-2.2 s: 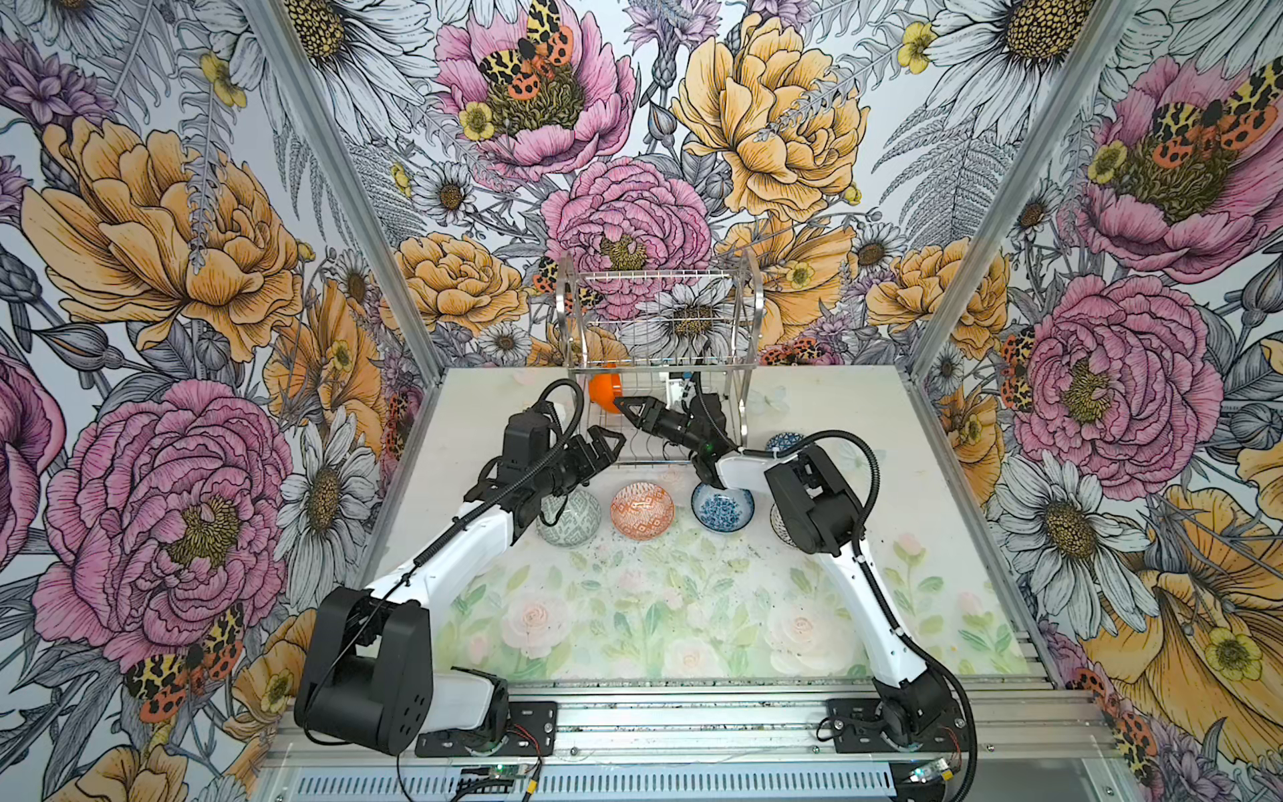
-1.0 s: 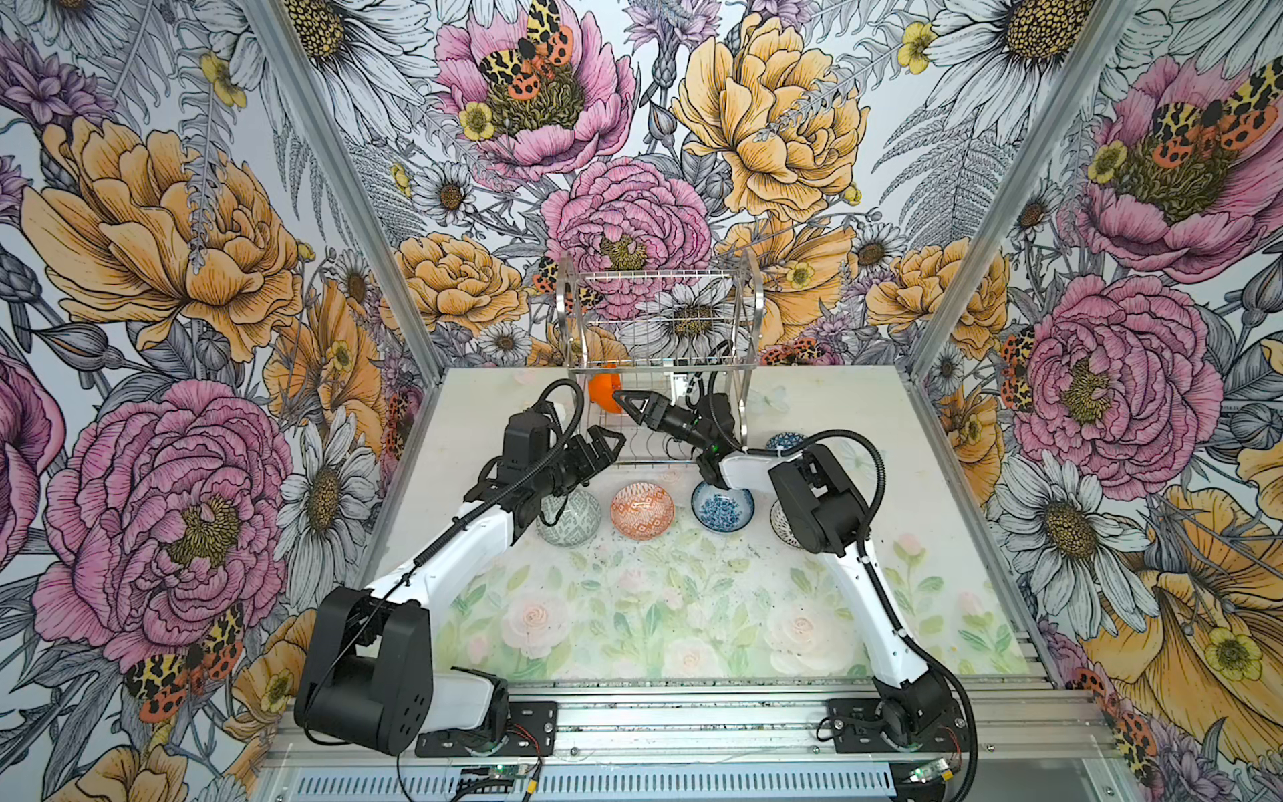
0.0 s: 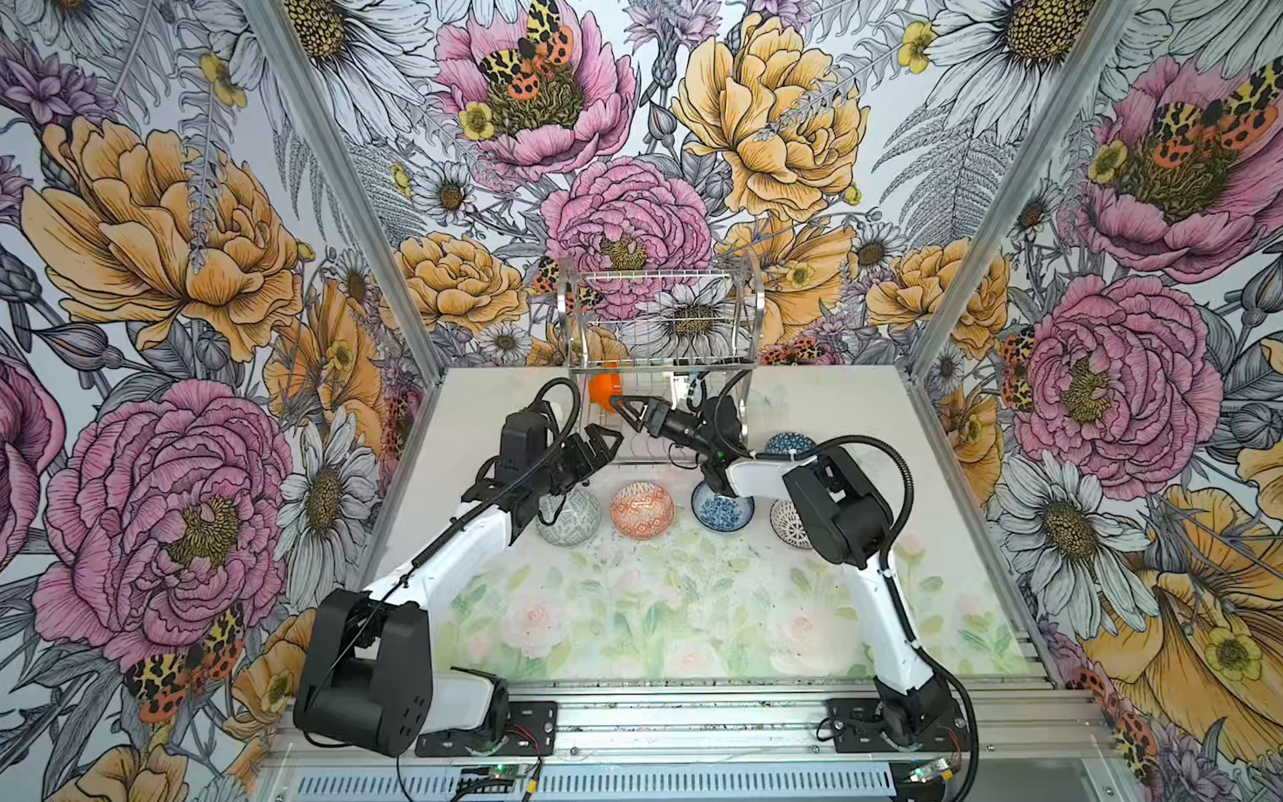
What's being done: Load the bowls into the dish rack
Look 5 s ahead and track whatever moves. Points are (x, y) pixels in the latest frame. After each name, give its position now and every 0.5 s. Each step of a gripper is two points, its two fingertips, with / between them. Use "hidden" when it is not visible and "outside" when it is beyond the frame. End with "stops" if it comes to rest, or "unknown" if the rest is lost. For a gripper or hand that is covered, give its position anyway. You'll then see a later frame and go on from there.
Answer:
robot's left gripper: (589, 461)/(621, 437) (584, 457)/(616, 432) (584, 456)/(615, 432) (572, 469)/(605, 442) (534, 515)/(562, 480) (546, 540)/(570, 503) (588, 539)/(618, 515) (599, 532)/(629, 511) stops
robot's right gripper: (613, 397)/(624, 399) (618, 407)/(632, 409) (626, 420)/(641, 422) (639, 426)/(660, 426) (624, 465)/(661, 454) (654, 489)/(698, 476) (684, 504)/(715, 494) (682, 516)/(707, 507) (682, 517)/(701, 510) stops

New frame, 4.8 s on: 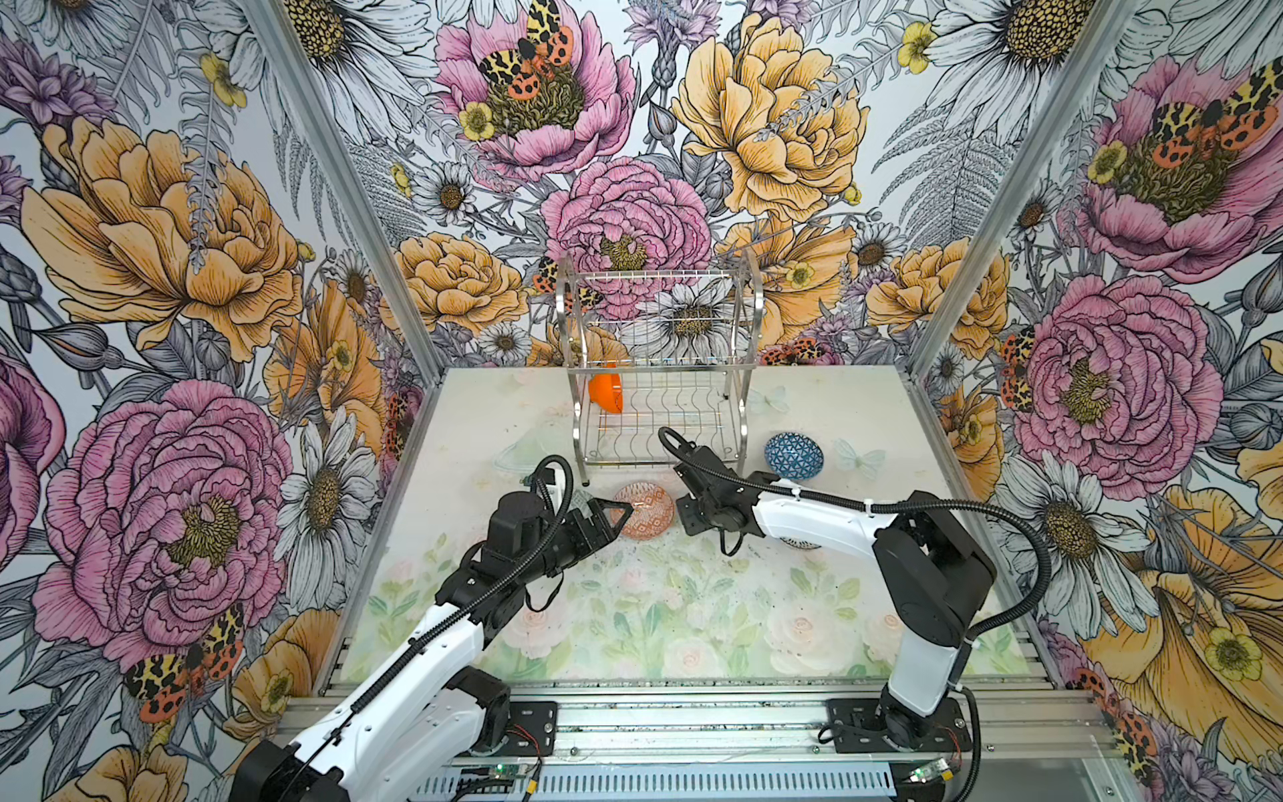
blue and white floral bowl: (724, 503) (720, 489) (693, 463) (671, 452) (654, 443) (641, 429) (636, 417) (639, 401) (636, 396) stops
robot's left gripper: (600, 529)/(631, 509) (599, 529)/(631, 508) (590, 498)/(622, 477) (588, 500)/(621, 478) (588, 489)/(622, 467) (591, 471)/(626, 448) (590, 464)/(625, 441) (582, 462)/(616, 438) stops
robot's right gripper: (690, 510)/(694, 509) (681, 503)/(685, 502) (668, 476)/(671, 475) (652, 448)/(654, 448) (642, 439)/(643, 439) (636, 419)/(637, 419) (633, 406)/(634, 406) (634, 389)/(635, 389) stops

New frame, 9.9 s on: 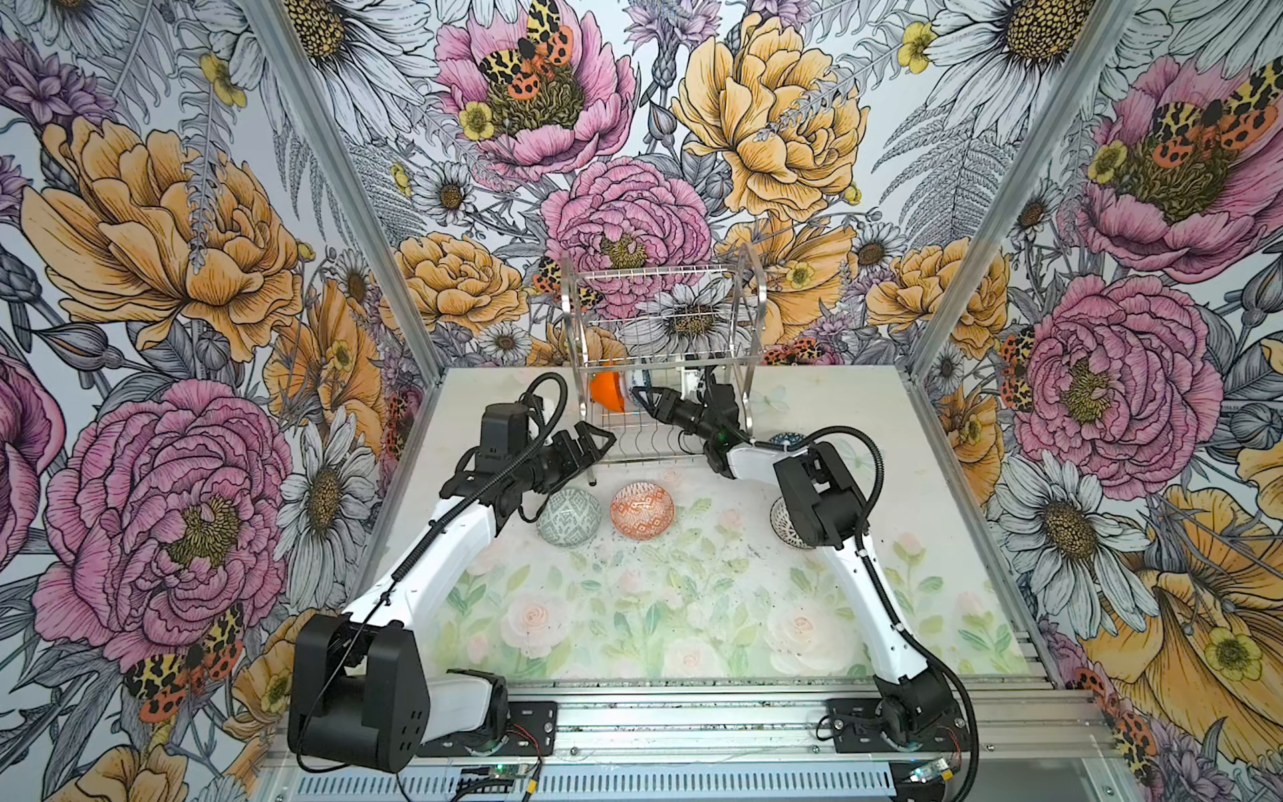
robot's left gripper: (582, 463)/(614, 439) (582, 463)/(614, 439) (582, 463)/(614, 439) (582, 463)/(614, 439) (582, 463)/(614, 439) (582, 463)/(614, 439) (582, 463)/(614, 438) (584, 464)/(617, 440) (587, 463)/(620, 440) (589, 463)/(622, 441) (597, 477)/(636, 459)
robot's right gripper: (635, 389)/(641, 391) (639, 393)/(646, 394) (640, 390)/(647, 391) (640, 388)/(647, 388) (641, 382)/(648, 382) (639, 377)/(650, 378) (630, 379)/(650, 384) (630, 382)/(654, 388) (637, 398)/(663, 404) (646, 412)/(673, 417) (659, 435)/(695, 438)

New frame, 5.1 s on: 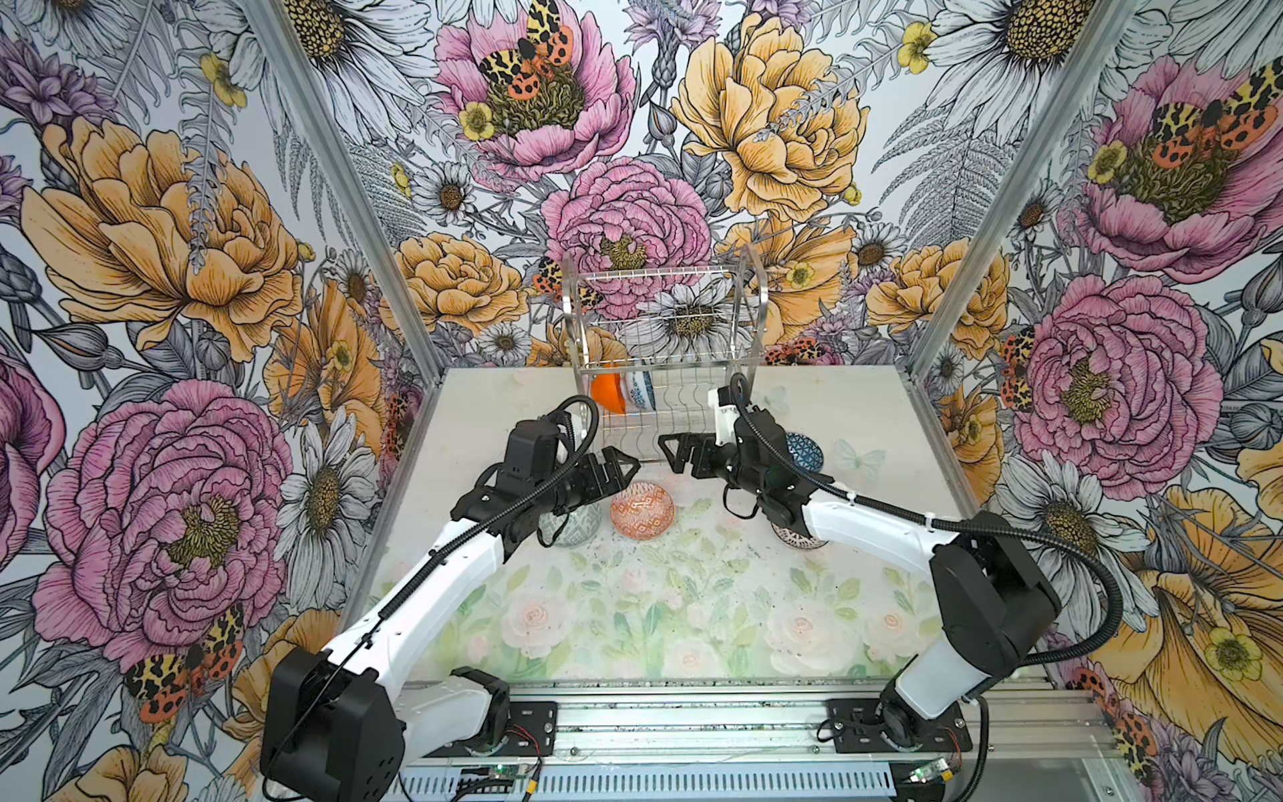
red patterned bowl with blue exterior: (641, 509) (641, 509) (641, 509) (641, 509) (641, 509) (641, 509) (641, 509) (646, 509) (671, 506) (695, 505) (700, 505)
robot's left gripper: (598, 482)/(637, 464) (567, 528)/(603, 504) (557, 532)/(587, 503) (560, 528)/(587, 498) (558, 524)/(584, 494) (557, 525)/(582, 494) (557, 525)/(582, 494) (557, 525)/(582, 494) (557, 524)/(581, 493) (566, 524)/(591, 496) (570, 527)/(595, 499)
robot's right gripper: (660, 439)/(699, 440) (645, 483)/(689, 473) (614, 506)/(656, 489) (605, 509)/(636, 496) (608, 511)/(630, 501) (608, 512)/(628, 504) (607, 519)/(625, 510) (612, 520)/(623, 514) (639, 519)/(648, 515) (670, 515)/(679, 512) (673, 514)/(685, 509)

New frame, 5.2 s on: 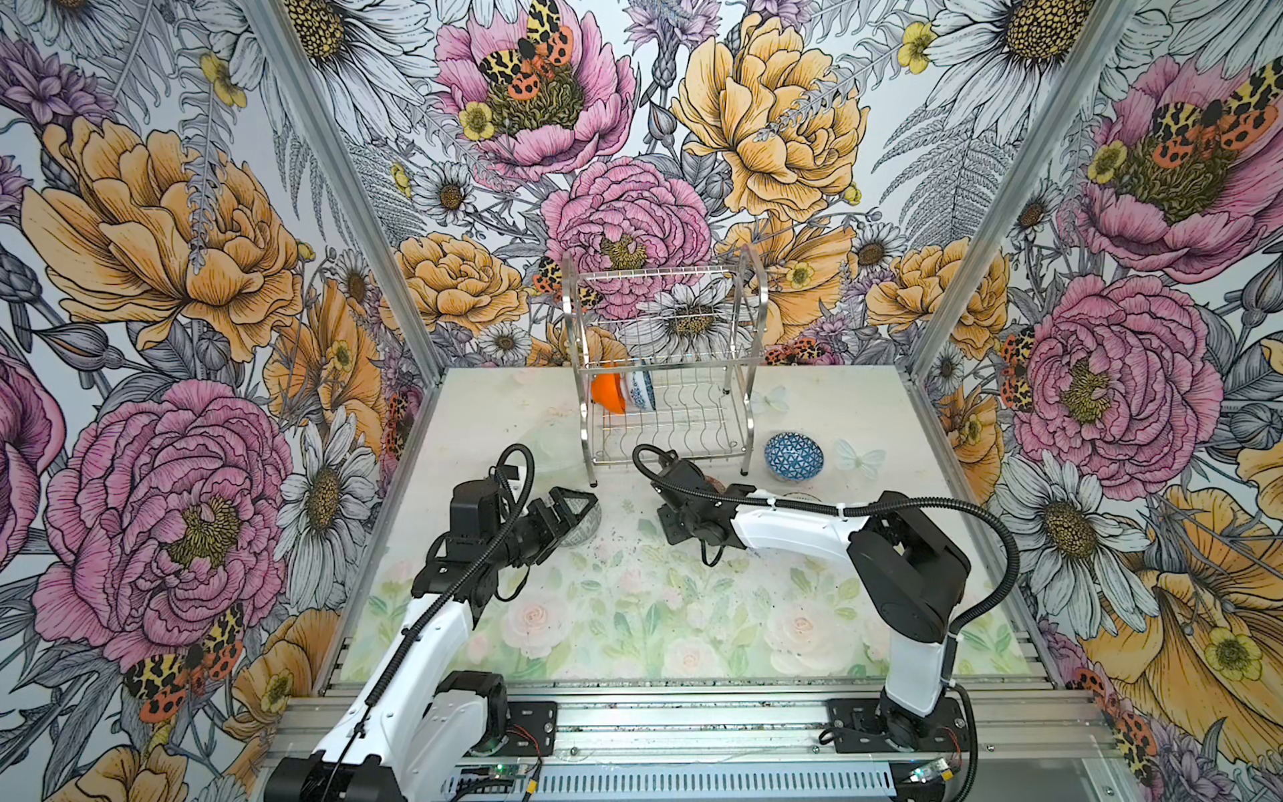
red patterned bowl with blue exterior: (700, 505) (695, 501) (692, 494) (686, 479) (680, 454) (680, 438) (677, 430) (670, 422) (666, 414) stops
robot's left gripper: (570, 527)/(595, 499) (569, 527)/(594, 499) (574, 528)/(600, 501) (576, 532)/(606, 508) (586, 503)/(625, 485) (596, 457)/(637, 439) stops
robot's right gripper: (671, 516)/(684, 511) (667, 514)/(674, 511) (667, 505)/(671, 504) (652, 494)/(655, 494) (666, 462)/(669, 461) (670, 428)/(672, 428) (669, 427)/(670, 427) (666, 423)/(667, 423) (659, 404)/(660, 404) stops

